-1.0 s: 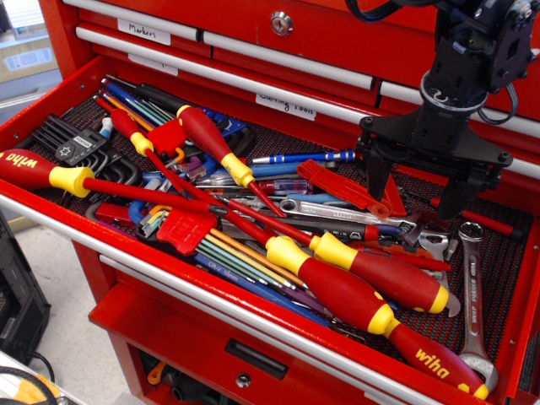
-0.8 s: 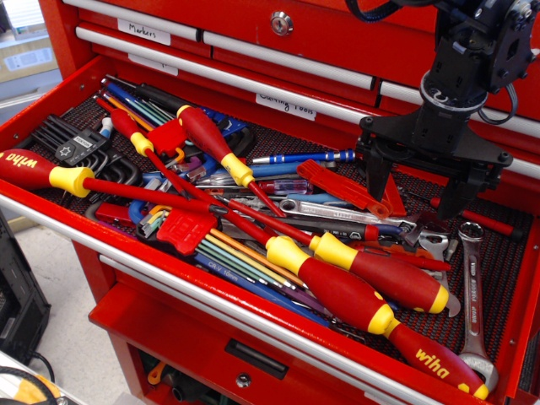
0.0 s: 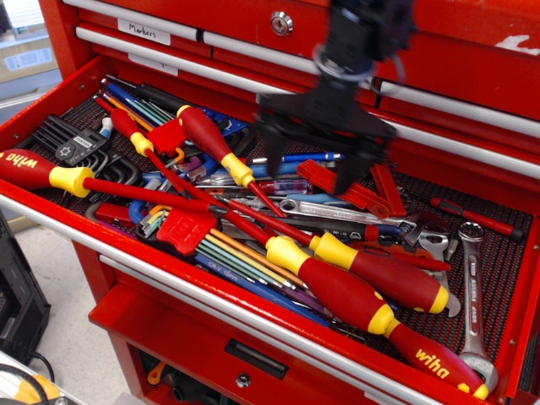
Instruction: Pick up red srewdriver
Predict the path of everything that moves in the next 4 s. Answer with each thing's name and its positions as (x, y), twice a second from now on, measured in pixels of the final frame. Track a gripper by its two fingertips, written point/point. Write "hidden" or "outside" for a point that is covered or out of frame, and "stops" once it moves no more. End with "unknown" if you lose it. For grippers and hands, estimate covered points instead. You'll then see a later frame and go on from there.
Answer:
small red and yellow screwdriver: (143, 145) (143, 145) (143, 145) (143, 145) (143, 145) (143, 145) (143, 147) (128, 159) (119, 138)
large Wiha flathead screwdriver: (88, 182) (88, 182) (88, 182) (88, 182) (88, 182) (88, 182) (88, 184) (76, 199) (85, 184)
black torx key set: (74, 147) (74, 147) (74, 147) (74, 147) (74, 147) (74, 147) (72, 150) (64, 159) (74, 148)
red tool drawer: (268, 219) (268, 219) (268, 219) (268, 219) (268, 219) (268, 219) (268, 219) (270, 217) (278, 205)
black robot gripper: (272, 175)/(338, 194) (177, 149)/(240, 168) (100, 142)/(158, 159) (85, 123)/(137, 137) (94, 119)/(144, 132) (111, 127)/(159, 134) (106, 142)/(155, 150) (111, 162)/(146, 165) (111, 139)/(139, 143)

